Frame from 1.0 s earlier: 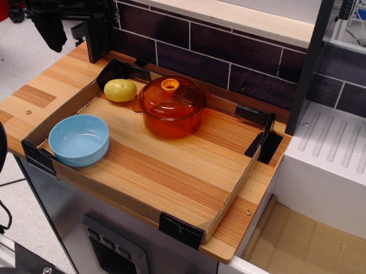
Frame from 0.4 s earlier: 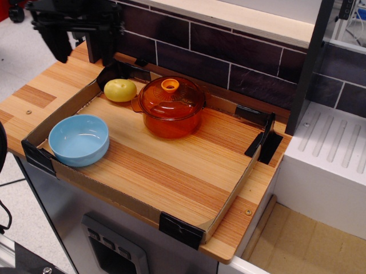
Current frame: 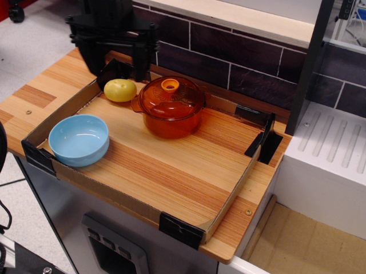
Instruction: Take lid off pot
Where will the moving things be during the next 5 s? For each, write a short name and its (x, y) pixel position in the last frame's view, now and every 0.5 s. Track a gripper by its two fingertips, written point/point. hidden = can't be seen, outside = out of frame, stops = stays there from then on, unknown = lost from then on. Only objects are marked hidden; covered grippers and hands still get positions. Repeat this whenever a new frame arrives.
orange transparent lid: (171, 98) (171, 98) (171, 98) (171, 98) (171, 98) (175, 100) (172, 90) (164, 77) (166, 114) (180, 143) (189, 159)
black gripper: (97, 75)/(140, 81) (122, 80)/(165, 85) (147, 86)/(189, 90) (157, 88)/(198, 91) (157, 88)/(197, 91) (164, 90)/(187, 92) (160, 79)/(182, 81) (152, 64)/(176, 67) (153, 99)/(179, 102) (169, 131)/(194, 136) (180, 147)/(204, 154)

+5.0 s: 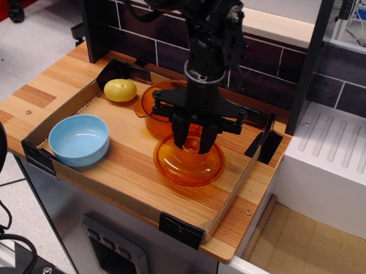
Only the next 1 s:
orange transparent lid: (189, 159) (195, 167) (195, 167)
black gripper: (180, 147)/(204, 154) (181, 148)/(217, 155) (165, 117)/(213, 124)

